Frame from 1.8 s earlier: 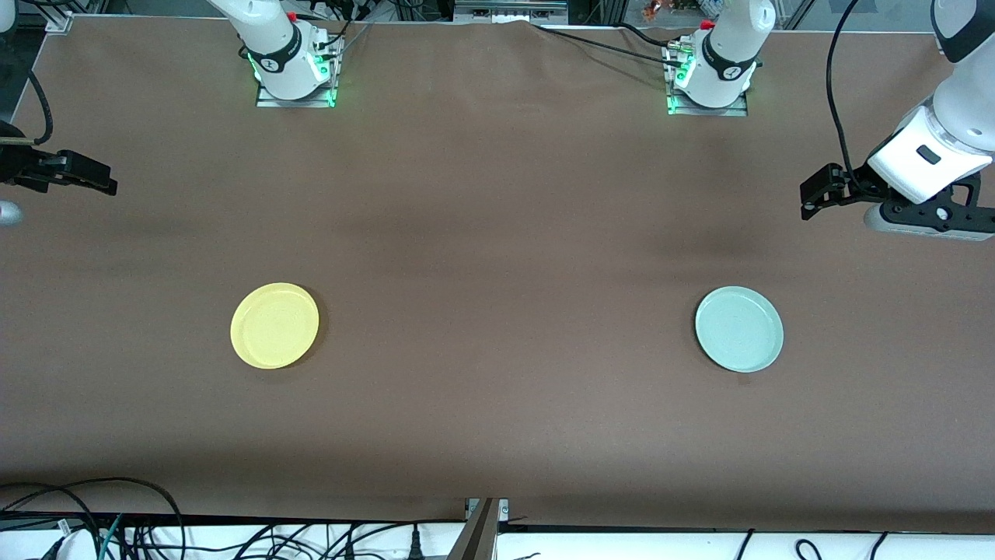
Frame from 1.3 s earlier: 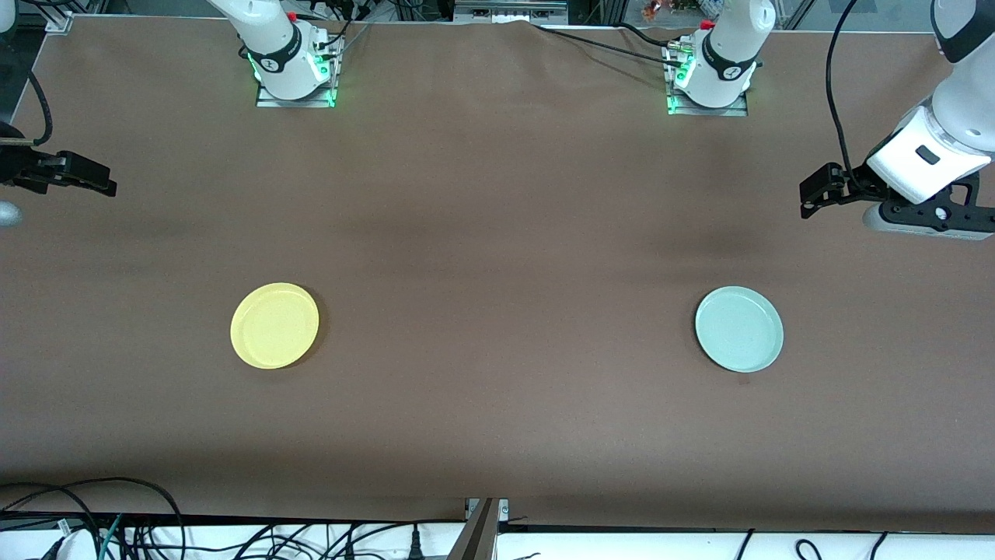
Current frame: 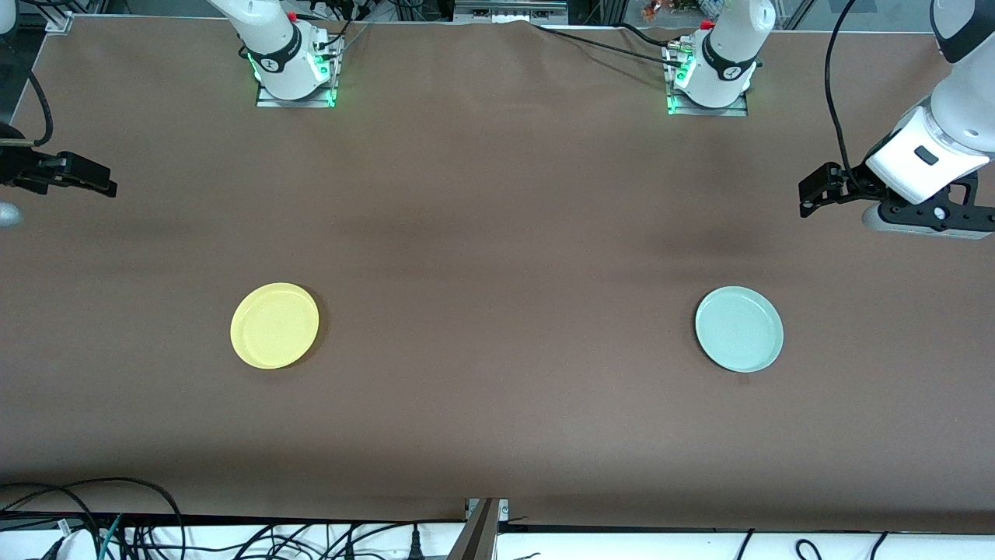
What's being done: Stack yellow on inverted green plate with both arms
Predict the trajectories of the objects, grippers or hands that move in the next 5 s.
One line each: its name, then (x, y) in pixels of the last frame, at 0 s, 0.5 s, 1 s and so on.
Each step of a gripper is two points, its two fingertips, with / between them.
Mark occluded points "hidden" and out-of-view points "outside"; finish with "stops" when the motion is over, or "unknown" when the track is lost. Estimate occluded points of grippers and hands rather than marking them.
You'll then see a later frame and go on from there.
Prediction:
pale green plate: (738, 328) (738, 328) (738, 328) (738, 328) (738, 328) (738, 328) (738, 328) (739, 326) (739, 325) (730, 324) (694, 303)
robot's left gripper: (805, 210)/(868, 217) (797, 212)/(861, 220) (820, 213)/(884, 217) (776, 263)/(829, 264) (747, 304)/(790, 303) (760, 317)/(801, 317) (758, 323)/(797, 322) (771, 324)/(783, 324) (777, 327)/(780, 328) (778, 326)/(779, 326) (744, 303)/(745, 303)
robot's right gripper: (48, 188)/(110, 191) (49, 193)/(111, 195) (50, 195)/(113, 197) (55, 201)/(117, 203) (66, 212)/(126, 214) (78, 247)/(133, 251) (110, 280)/(160, 284) (152, 300)/(195, 304) (190, 319)/(227, 323) (203, 326)/(237, 328) (210, 324)/(244, 324)

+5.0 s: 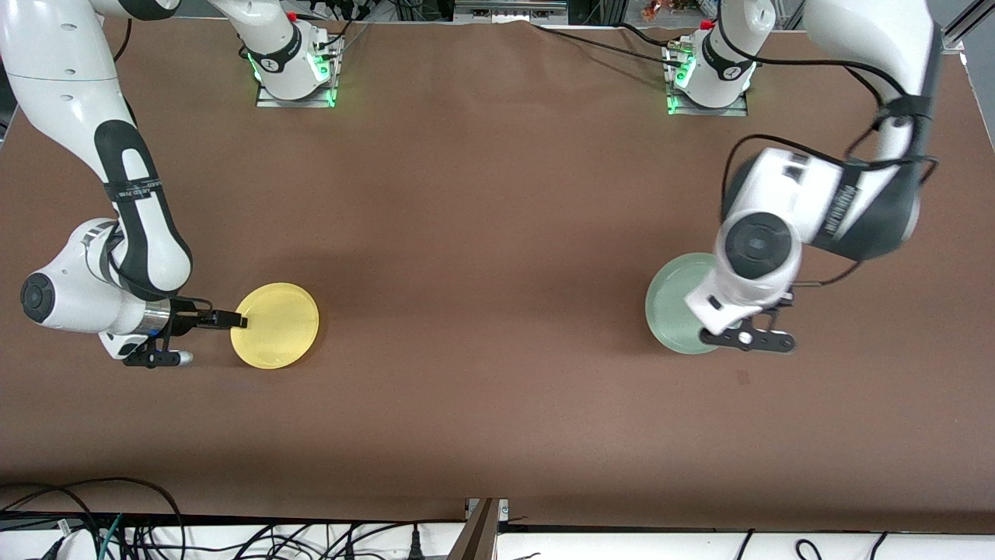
yellow plate: (275, 325) (275, 325) (275, 325) (271, 330) (266, 334) (259, 336) (258, 335) (262, 332) (268, 327) stops
pale green plate: (695, 303) (629, 278) (561, 257) (547, 266) (534, 275) (526, 275) (521, 268) (502, 258) (476, 248) (452, 257) (438, 279)
robot's left gripper: (744, 304)/(746, 304) (661, 256)/(663, 256) (577, 236)/(578, 235) (543, 252)/(544, 251) (540, 256)/(541, 255) (536, 253)/(536, 252) (522, 250)/(531, 240) (496, 234)/(512, 216) (457, 233)/(485, 219) (419, 239)/(457, 234) (401, 263)/(441, 266)
robot's right gripper: (210, 324)/(244, 324) (217, 320)/(249, 319) (238, 319)/(244, 319) (240, 320)/(241, 320) (229, 334)/(230, 334) (215, 337)/(216, 337) (214, 337)/(215, 337) (218, 333)/(219, 333) (224, 330)/(225, 330) stops

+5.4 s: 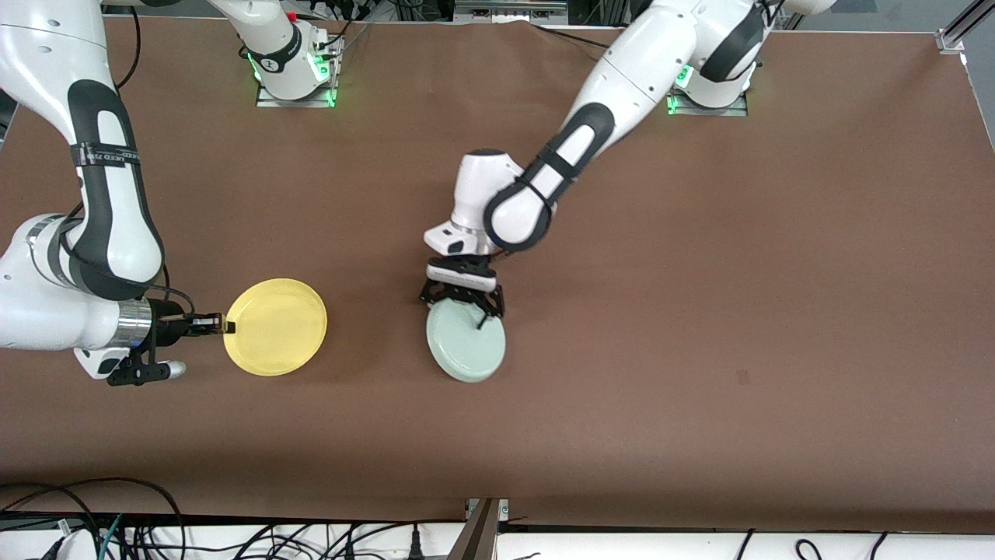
yellow plate: (275, 327) (275, 327) (275, 327) (278, 327) (290, 326) (334, 325) (401, 327) (459, 325) (468, 317) stops
pale green plate: (466, 339) (475, 345) (465, 316) (465, 318) (468, 330) stops
robot's left gripper: (437, 323)/(478, 332) (455, 339)/(496, 350) (419, 288)/(456, 287) (406, 284)/(441, 277) (413, 307)/(446, 295) (478, 334)/(511, 314) (570, 352)/(608, 337) (626, 301)/(677, 298) (745, 250)/(805, 249) (822, 202)/(885, 194) (837, 207)/(898, 198)
robot's right gripper: (231, 329)/(232, 329) (231, 329)/(232, 329) (231, 329)/(232, 328) (231, 329)/(232, 328) (245, 328)/(246, 328) (287, 327)/(288, 327) (374, 328)/(375, 328) (417, 318)/(418, 319) (430, 309)/(431, 309) (393, 327)/(420, 330) (286, 328)/(329, 330)

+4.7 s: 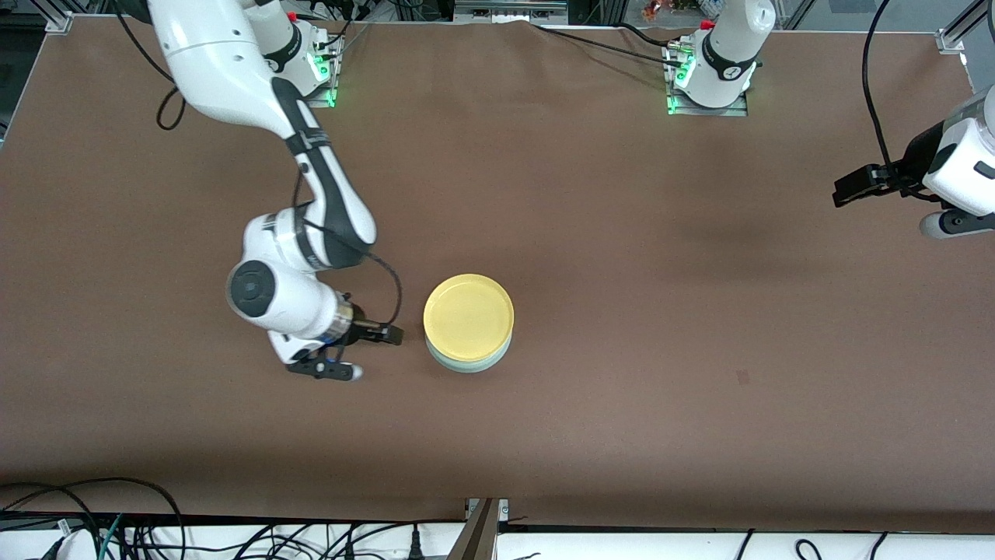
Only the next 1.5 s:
robot's left gripper: (837, 200)/(898, 190) (847, 212)/(909, 201) (863, 218)/(925, 207) (848, 222)/(909, 211)
robot's right gripper: (359, 335)/(397, 340) (242, 318)/(287, 317) (142, 282)/(199, 277) (80, 227)/(141, 224)

